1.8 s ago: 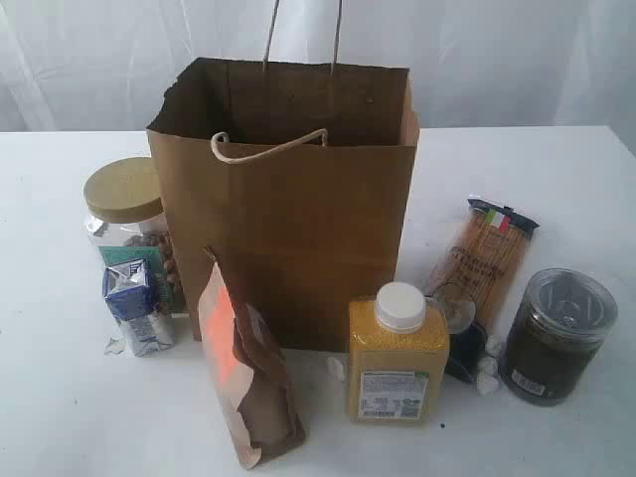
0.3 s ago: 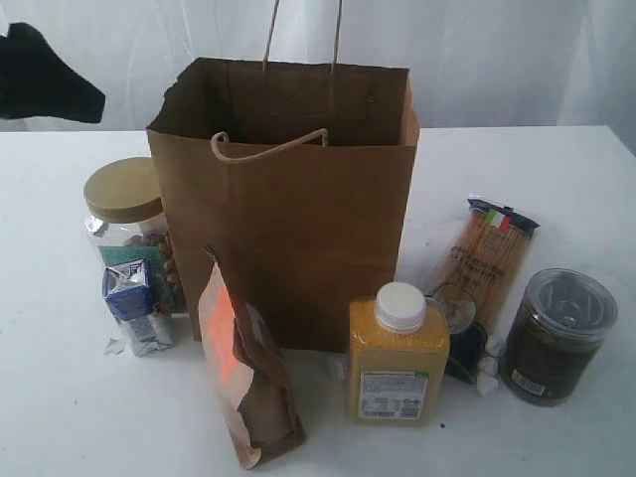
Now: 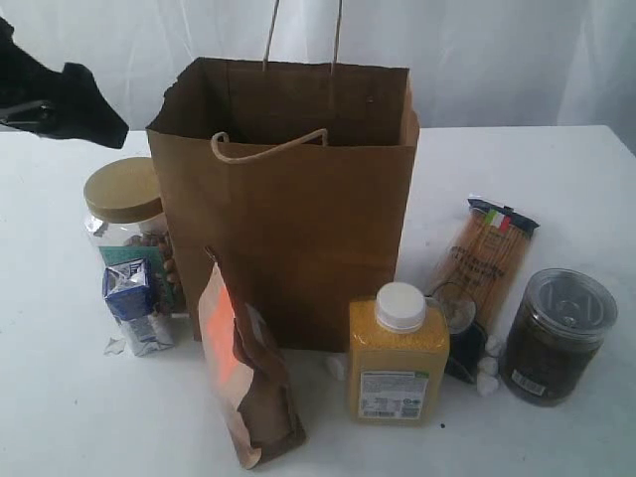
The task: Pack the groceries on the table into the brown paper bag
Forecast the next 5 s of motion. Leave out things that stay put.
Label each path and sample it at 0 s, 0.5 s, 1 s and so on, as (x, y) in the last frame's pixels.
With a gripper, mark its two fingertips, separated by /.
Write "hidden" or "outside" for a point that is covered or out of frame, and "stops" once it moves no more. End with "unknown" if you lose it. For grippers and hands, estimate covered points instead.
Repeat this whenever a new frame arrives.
clear nut jar with gold lid: (141, 238) (141, 238) (141, 238) (141, 238) (140, 240) (133, 244) (124, 248) (92, 196) (81, 105) (146, 76) (211, 47)
robot's left gripper: (47, 131)/(131, 133) (93, 148)/(170, 149) (89, 140)/(171, 155) (91, 157)/(174, 168) (100, 172)/(181, 182) (96, 178)/(178, 189) (90, 196)/(172, 209) (36, 166)/(121, 194) outside outside outside

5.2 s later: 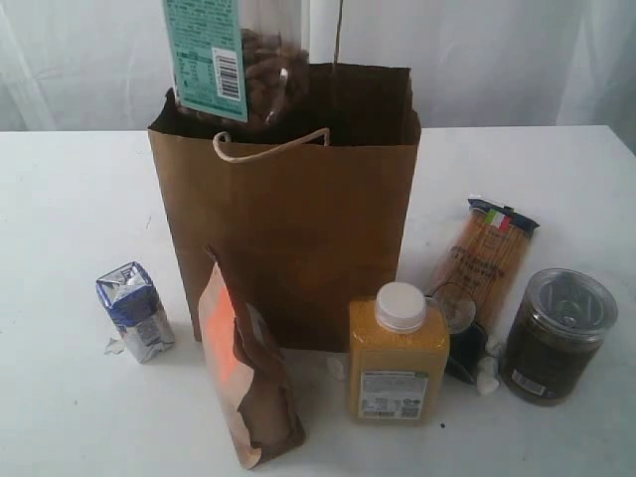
clear nut jar with gold lid: (237, 35) (239, 72) (242, 114) (249, 170) (254, 193) (254, 203) (254, 191) (251, 193) (249, 189) (262, 175) (264, 175)
large brown paper bag: (288, 204) (288, 204) (287, 204) (283, 205) (280, 203) (276, 203) (273, 204) (269, 207) (263, 206) (269, 207) (272, 209)
robot's left gripper: outside outside (212, 39)/(294, 44) (220, 100)/(297, 108) (225, 128)/(298, 139) (223, 140)/(294, 154) (221, 126)/(293, 139) (218, 133)/(292, 148) (215, 119)/(289, 139) (229, 111)/(306, 121) (229, 103)/(307, 113)

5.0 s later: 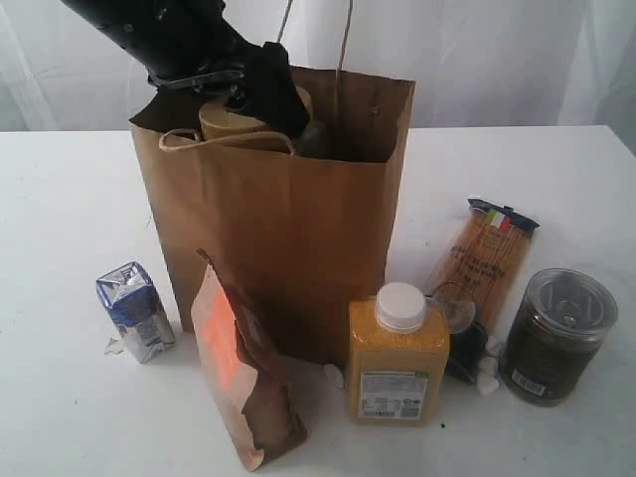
large brown paper bag: (272, 209) (265, 206) (254, 203) stops
robot's left gripper: (229, 103)/(307, 113) (223, 87)/(306, 90) (189, 46)/(279, 47) outside outside outside outside outside outside outside outside
robot's right gripper: outside outside outside outside outside outside outside outside outside (547, 320)/(606, 277) (432, 345)/(462, 270)

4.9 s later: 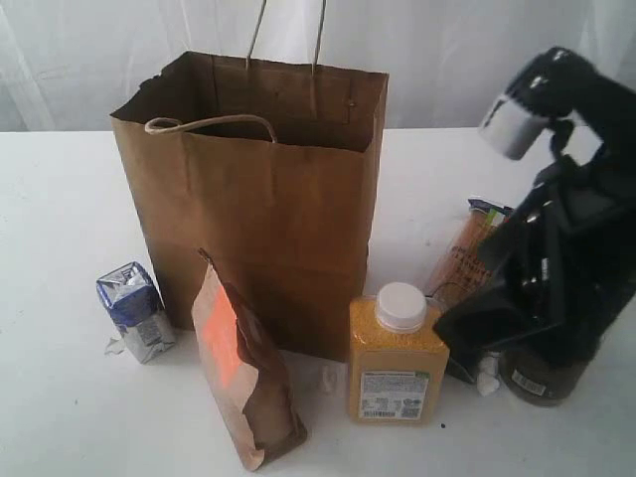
yellow grain bottle with white cap: (396, 358) (396, 358) (400, 352) (405, 344) (401, 304) (361, 137) (328, 46) (311, 97) hidden hidden hidden
robot's right gripper: (442, 333)/(476, 261) (422, 360)/(441, 284) (401, 365)/(417, 293) (387, 374)/(398, 323) (401, 316)/(432, 268) outside (270, 9)/outside (289, 95)/(336, 72) (310, 159)/(351, 132) (299, 145)/(348, 114) (291, 92)/(348, 60)

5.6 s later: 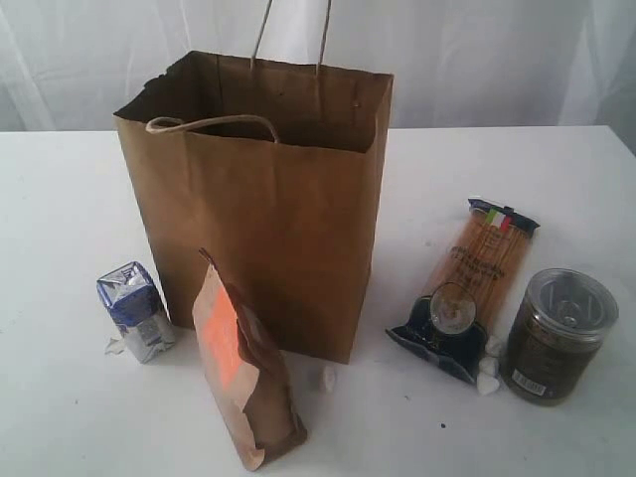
dark jar with clear lid: (558, 337) (558, 337) (558, 337) (558, 337) (558, 337) (558, 337) (558, 337) (556, 338) (559, 275) (566, 169) (503, 104)
robot's right gripper: outside outside (618, 176)/outside (582, 290)/outside (568, 282)/outside (566, 309)/outside (523, 308)/(604, 281) (514, 333)/(591, 306) (516, 328)/(586, 305) (534, 186)/(617, 162) outside

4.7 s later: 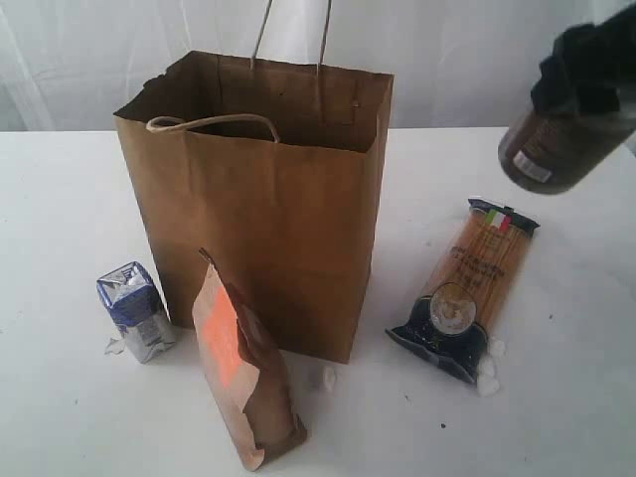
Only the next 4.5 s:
dark jar with clear lid: (568, 127) (459, 88) (349, 50) (325, 101) (327, 147) (332, 152) (351, 150) (374, 147) (378, 150) (383, 152)
large brown paper bag: (258, 203) (258, 203) (258, 203) (258, 203) (258, 203) (258, 203) (263, 202) (269, 202) (272, 202) (275, 202)
robot's right gripper: (542, 96)/(630, 74) outside outside (276, 99)/(338, 52) (282, 139)/(337, 96) (291, 136)/(353, 104) (305, 132)/(369, 97) (304, 116)/(374, 79) (305, 116)/(373, 77) outside

